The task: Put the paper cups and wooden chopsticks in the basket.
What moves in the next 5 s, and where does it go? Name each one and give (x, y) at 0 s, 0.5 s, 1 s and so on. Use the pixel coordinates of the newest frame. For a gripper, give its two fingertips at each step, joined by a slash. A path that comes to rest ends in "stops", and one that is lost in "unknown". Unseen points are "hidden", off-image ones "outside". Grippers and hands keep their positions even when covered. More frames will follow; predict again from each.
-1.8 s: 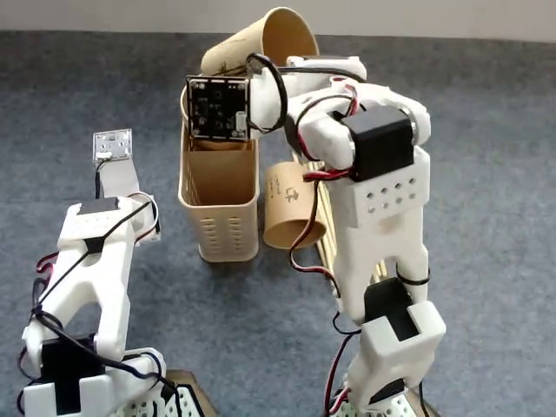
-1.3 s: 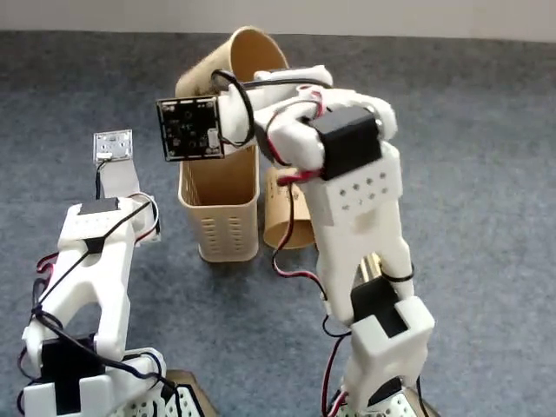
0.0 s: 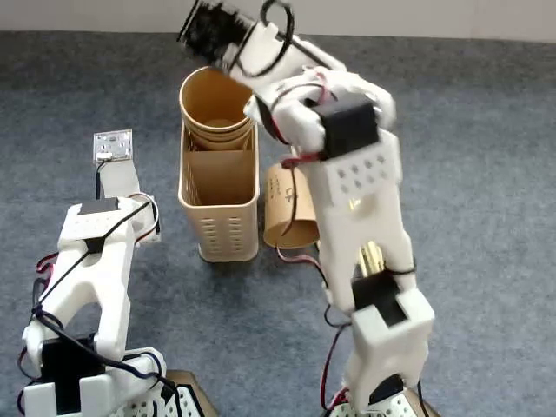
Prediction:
brown paper cup: (293, 206) (293, 206) (293, 206) (293, 206) (293, 206) (293, 206) (293, 206) (293, 206) (285, 210) (310, 152) (252, 95)
right gripper: (254, 111)/(280, 78) (266, 117)/(294, 89) (309, 149)/(339, 129) (321, 165)/(354, 139) (306, 240)/(331, 214) (303, 233)/(326, 208) (304, 235)/(337, 212) (300, 226)/(325, 196) (301, 222)/(308, 215) (320, 153)/(328, 146) (268, 97)/(275, 90)

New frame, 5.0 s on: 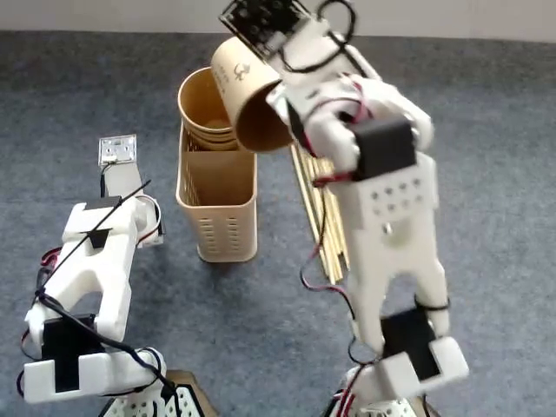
brown paper cup: (252, 95) (215, 121) (215, 110) (215, 99) (216, 102) stops
wooden chopstick: hidden hidden hidden hidden hidden hidden hidden (356, 187) (356, 187) (356, 187) (361, 166)
wooden chopstick: hidden hidden hidden hidden hidden hidden hidden (350, 169) (350, 169) (350, 169) (361, 104)
wooden chopstick: hidden hidden hidden hidden hidden hidden hidden (355, 174) (355, 173) (353, 172) (362, 108)
left gripper: (134, 248)/(122, 249) (134, 248)/(122, 249) (134, 248)/(122, 249) (134, 248)/(122, 249) (134, 248)/(122, 249) (134, 248)/(122, 249) (125, 247)/(112, 249) (113, 246)/(101, 248) stops
right gripper: (268, 97)/(275, 90) (231, 116)/(239, 109) (230, 111)/(248, 97) (229, 106)/(257, 85) (259, 107)/(287, 85) (288, 108)/(317, 85) (313, 139)/(340, 122) (336, 178)/(362, 169) (348, 192)/(367, 188) (351, 191)/(362, 188) (360, 126)/(370, 124)

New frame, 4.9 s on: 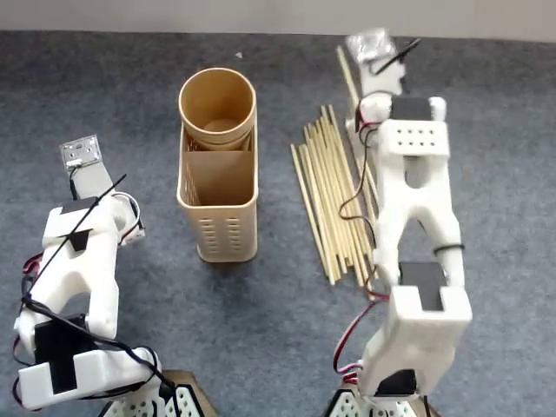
wooden chopstick: (366, 165) (340, 171) (327, 175) (333, 178) (334, 179) (334, 179) (334, 179) (333, 178) (332, 178) (333, 193) (333, 207)
wooden chopstick: (359, 113) (369, 69) (309, 57) (239, 86) (205, 104) (206, 115) (209, 135) (212, 158) (214, 181) stops
wooden chopstick: (361, 116) (367, 73) (302, 68) (236, 90) (202, 105) (201, 116) (238, 124) (284, 132) (330, 139) (332, 161) (334, 176)
right gripper: (359, 137)/(368, 135) (364, 81)/(374, 79) (295, 47)/(309, 46) (227, 82)/(240, 80) (200, 121)/(212, 118) (199, 144)/(222, 136) (242, 148)/(270, 141) (294, 149)/(324, 143) (347, 149)/(379, 146) (340, 170)/(375, 161) (332, 186)/(366, 170)

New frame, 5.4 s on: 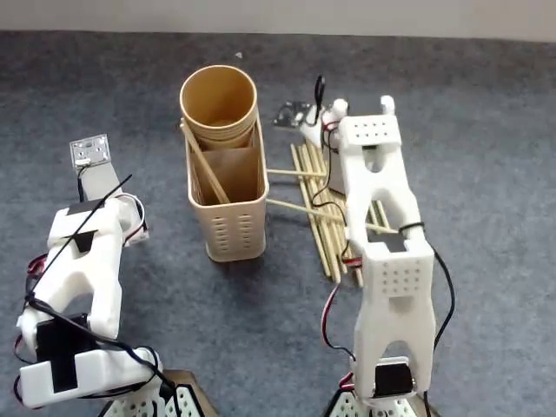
wooden chopstick: (333, 217) (333, 221) (335, 228) stops
wooden chopstick: (334, 176) (323, 184) (327, 193) (327, 193) hidden hidden hidden (327, 193) hidden hidden (327, 193)
wooden chopstick: (328, 191) (328, 191) (331, 148) (340, 102) (253, 73) (298, 52) (265, 92) (210, 96) (209, 165) (211, 182) (211, 182)
wooden chopstick: (333, 188) (331, 188) (334, 149) (342, 102) (255, 75) (300, 56) (266, 96) (231, 146) (246, 160) (252, 161) (252, 161)
right gripper: (330, 191)/(356, 169) (329, 193)/(339, 184) (328, 158)/(339, 152) (337, 120)/(347, 116) (249, 80)/(260, 77) (287, 63)/(301, 59) (261, 128)/(274, 126) (217, 139)/(232, 135) (235, 131)/(261, 125) (277, 167)/(307, 157) (320, 215)/(351, 200)

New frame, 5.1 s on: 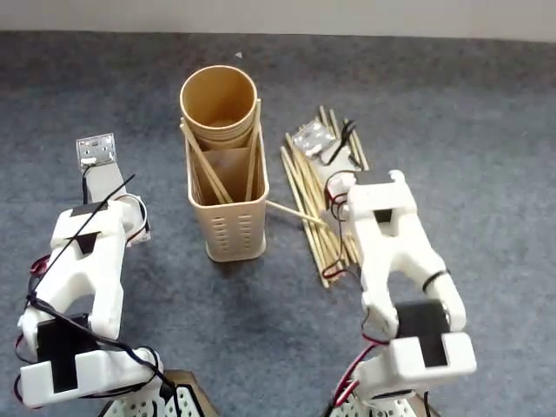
wooden chopstick: (335, 228) (325, 238) (328, 235) (335, 234) (339, 234) hidden (341, 234) stops
wooden chopstick: (347, 224) (342, 221) (350, 176) (332, 101) (279, 58) (210, 69) (192, 105) (172, 160) (151, 215) stops
wooden chopstick: (341, 215) (341, 215) (347, 172) (332, 98) (281, 56) (211, 67) (206, 85) (216, 99) (226, 113) (180, 161) (133, 209)
left gripper: (124, 247)/(112, 248) (124, 247)/(112, 248) (124, 247)/(112, 248) (125, 247)/(113, 248) (126, 247)/(114, 248) (126, 247)/(114, 248) (124, 246)/(111, 248) (117, 245)/(105, 247) (111, 243)/(99, 246) (125, 224)/(102, 227) (139, 205)/(105, 207)
right gripper: (328, 224)/(360, 208) (337, 236)/(347, 231) (346, 188)/(356, 183) (325, 86)/(338, 82) (268, 29)/(283, 26) (196, 45)/(210, 41) (204, 61)/(219, 57) (242, 71)/(264, 64) (280, 80)/(309, 71) (322, 147)/(350, 138) (365, 214)/(391, 205)

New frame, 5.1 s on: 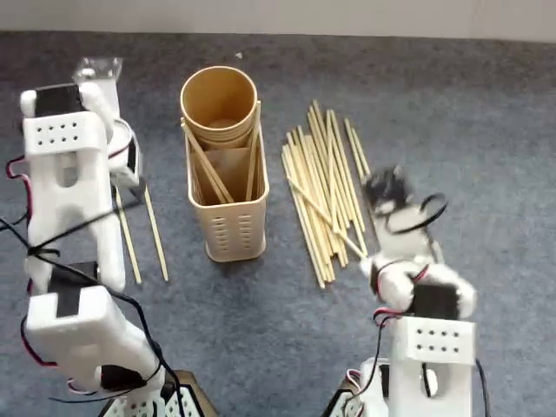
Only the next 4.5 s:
wooden chopstick: (151, 215) (152, 215) (153, 216) (169, 215) (175, 208) (178, 206) (173, 207) (168, 208) stops
wooden chopstick: (124, 219) (124, 219) (124, 219) (135, 215) (144, 213) (147, 213) (140, 213) stops
left gripper: (142, 202)/(106, 203) (155, 231)/(111, 232) (151, 230)/(109, 233) (167, 228)/(124, 231) (175, 224)/(132, 228) (190, 222)/(147, 224) (173, 213)/(129, 217) (150, 202)/(108, 208) (156, 211)/(114, 216) (187, 199)/(142, 204)
right gripper: (374, 228)/(400, 219) (373, 252)/(397, 247) (372, 257)/(396, 252) (367, 257)/(392, 252) stops

